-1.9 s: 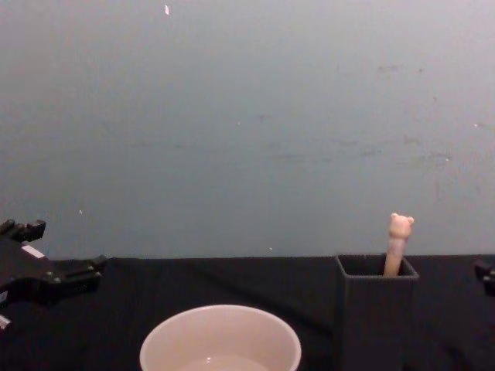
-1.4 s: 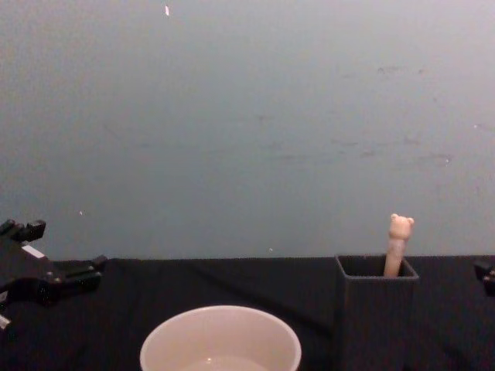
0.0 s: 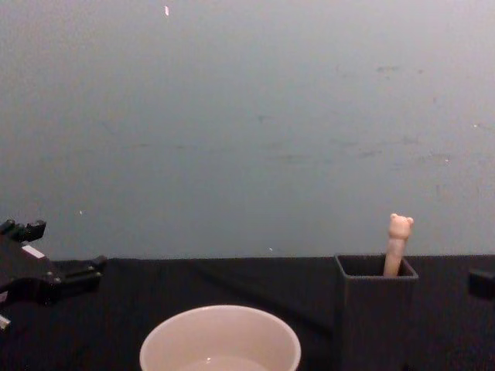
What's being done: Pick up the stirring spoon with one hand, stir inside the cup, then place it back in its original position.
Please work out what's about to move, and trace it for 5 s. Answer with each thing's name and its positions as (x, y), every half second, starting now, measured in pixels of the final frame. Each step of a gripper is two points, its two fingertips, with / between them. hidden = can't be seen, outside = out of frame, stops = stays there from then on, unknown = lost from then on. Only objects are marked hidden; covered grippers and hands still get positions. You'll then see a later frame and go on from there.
spoon with bear-shaped handle: (387, 296) (387, 296) (387, 296) (387, 296) (387, 296) (387, 296) (389, 296) (392, 296) (394, 288) (400, 240) (382, 193)
robot's right gripper: (476, 280)/outside (416, 256)/(460, 225) (382, 245)/(427, 221) (373, 245)/(419, 224) (374, 245)/(419, 224) (375, 244)/(416, 224) (385, 238)/(406, 229) (393, 236)/(403, 231) (396, 226)/(407, 222) (412, 172)/(422, 171) (419, 99)/(429, 100)

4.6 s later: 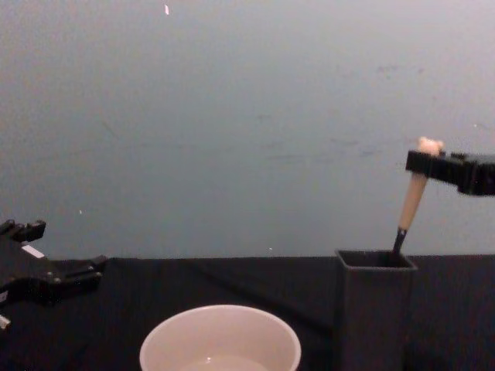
spoon with bear-shaped handle: (401, 230) (377, 184) (346, 158) (288, 218) (261, 281) (228, 313) (234, 306) (250, 291) (257, 284) (224, 311) (203, 304)
robot's right gripper: (415, 159)/(425, 157) (418, 85)/(428, 86) (358, 86)/(368, 87) (293, 138)/(304, 136) (260, 216)/(271, 209) (227, 243)/(239, 234) (187, 243)/(200, 234) (205, 210)/(217, 204) (266, 215)/(277, 209) (233, 256)/(244, 247) (182, 235)/(195, 228)

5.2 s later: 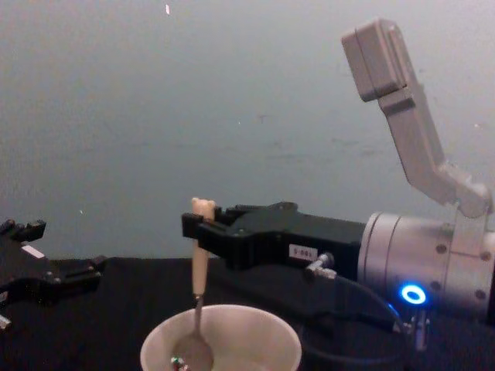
spoon with bear-shaped handle: (198, 292) (237, 300) (241, 312) (213, 310) (222, 297) (250, 309) (233, 322) (209, 313) (223, 298) (251, 290) (288, 246)
robot's right gripper: (191, 223)/(203, 217) (244, 217)/(255, 211) (241, 250)/(252, 241) (193, 246)/(206, 238) (220, 218)/(232, 212) (258, 231)/(269, 224) (231, 259)/(242, 250) (190, 247)/(203, 240) (228, 224)/(239, 219) (256, 231)/(267, 226) (275, 182)/(287, 181)

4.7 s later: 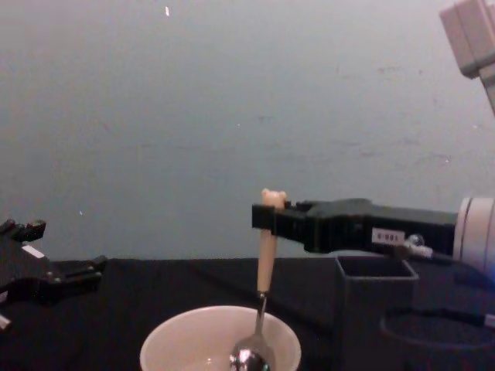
spoon with bear-shaped handle: (263, 287) (305, 220) (357, 175) (401, 185) (399, 235) (394, 274) (393, 291) (393, 291) (390, 294) (386, 298) (386, 298)
robot's right gripper: (260, 215)/(272, 211) (297, 147)/(309, 148) (379, 96)/(390, 100) (420, 110)/(430, 113) (408, 167)/(419, 168) (398, 211)/(409, 210) (394, 230)/(404, 228) (394, 228)/(405, 227) (388, 227)/(408, 225) (377, 229)/(417, 223) (381, 187)/(430, 185)

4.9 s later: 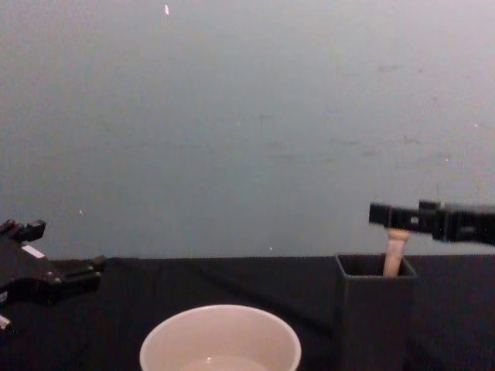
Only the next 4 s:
robot's right gripper: (376, 212)/(424, 207) (428, 136)/(492, 129) (455, 256)/outside (453, 273)/outside stops

